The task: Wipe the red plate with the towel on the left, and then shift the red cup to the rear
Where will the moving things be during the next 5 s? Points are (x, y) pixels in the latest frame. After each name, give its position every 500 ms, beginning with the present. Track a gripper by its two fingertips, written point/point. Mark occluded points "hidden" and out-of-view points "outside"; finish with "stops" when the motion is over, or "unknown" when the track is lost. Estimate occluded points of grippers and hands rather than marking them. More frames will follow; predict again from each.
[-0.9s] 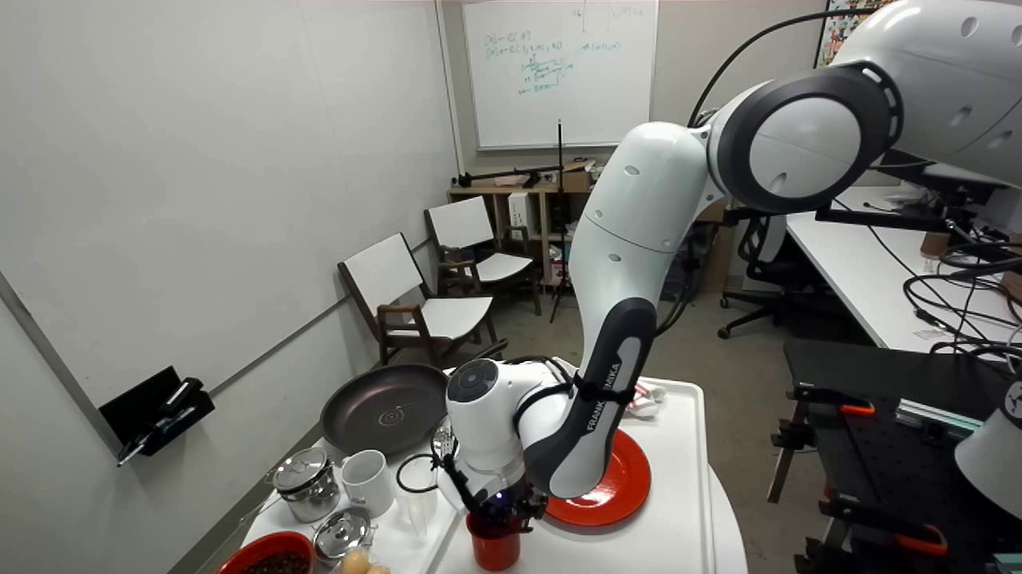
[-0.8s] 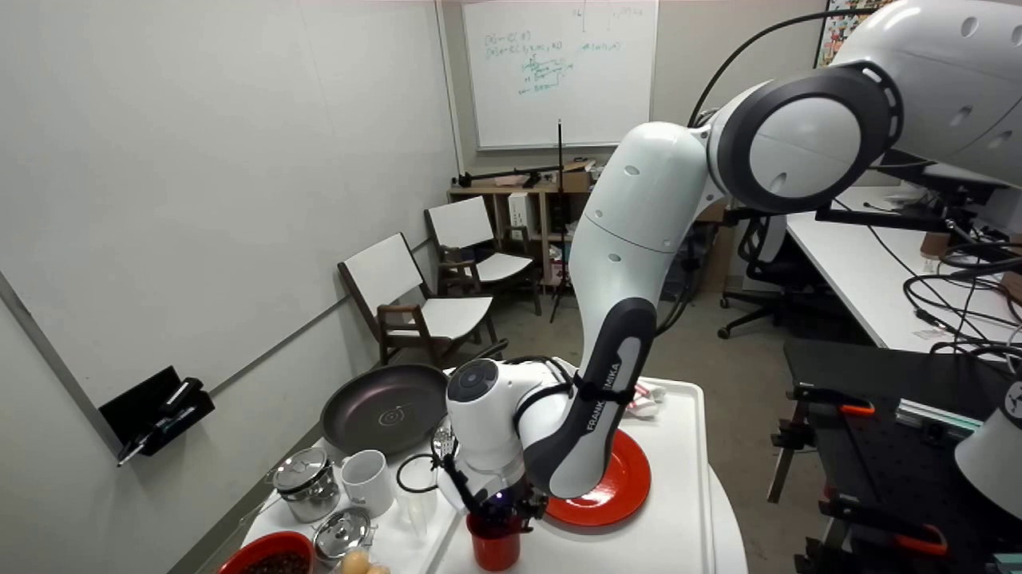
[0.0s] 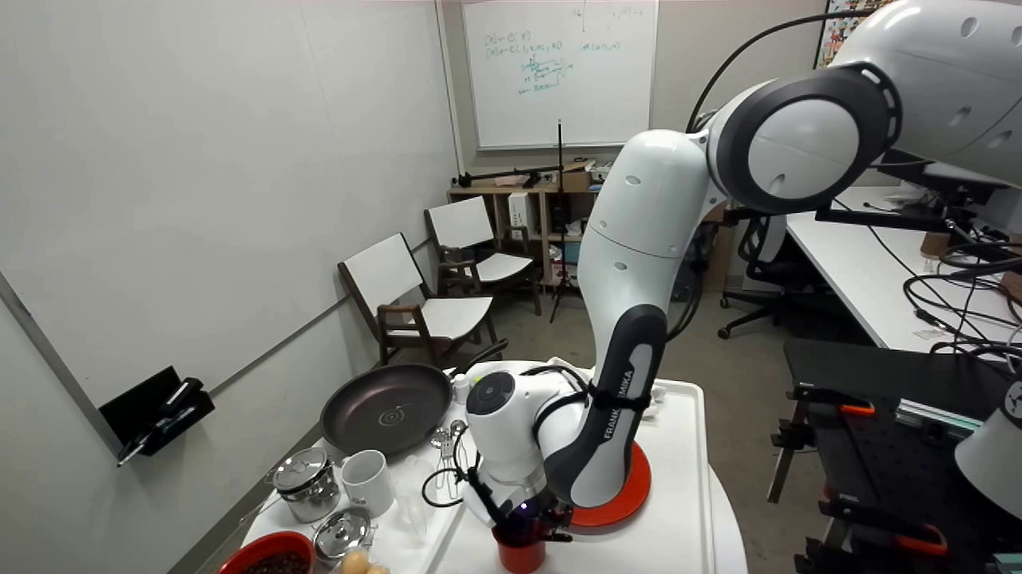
red cup: (521, 545) (548, 554) (575, 566) (598, 568) (622, 571) (639, 572) stops
table knife: (541, 539) (571, 548) (604, 560) (634, 563) (663, 566) (686, 567) stops
gripper: (539, 533)/(548, 532) (567, 542)/(576, 541) (592, 553)/(600, 551) (624, 559)/(632, 557) (648, 561)/(656, 559) (660, 562)/(668, 559) (656, 564)/(681, 555) (645, 568)/(695, 551) (641, 571)/(693, 556) outside/(708, 560) (645, 560)/(706, 552)

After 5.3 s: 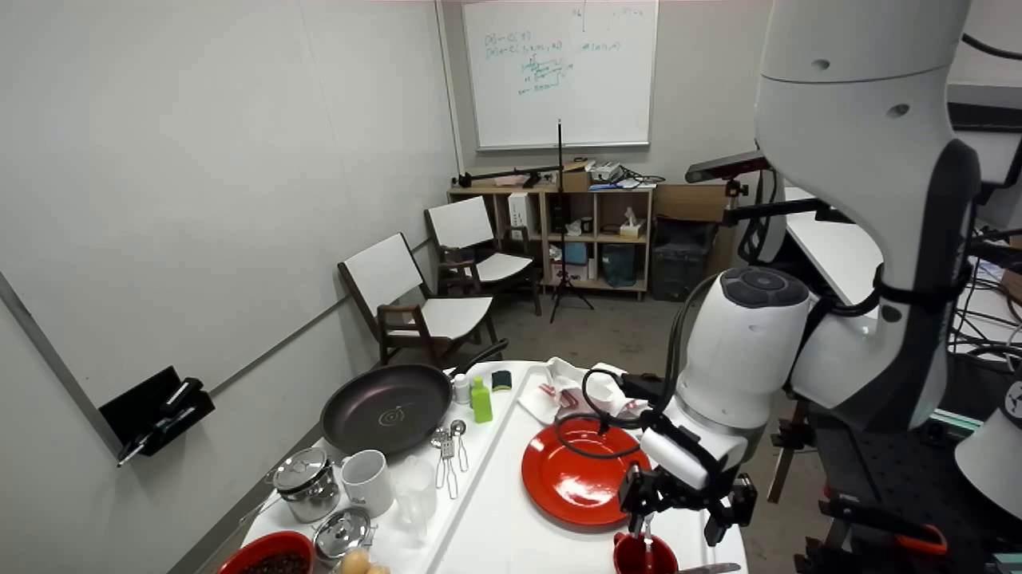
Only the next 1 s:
gripper: (636, 535)/(705, 542) (630, 504)/(705, 536) (604, 470)/(666, 518)

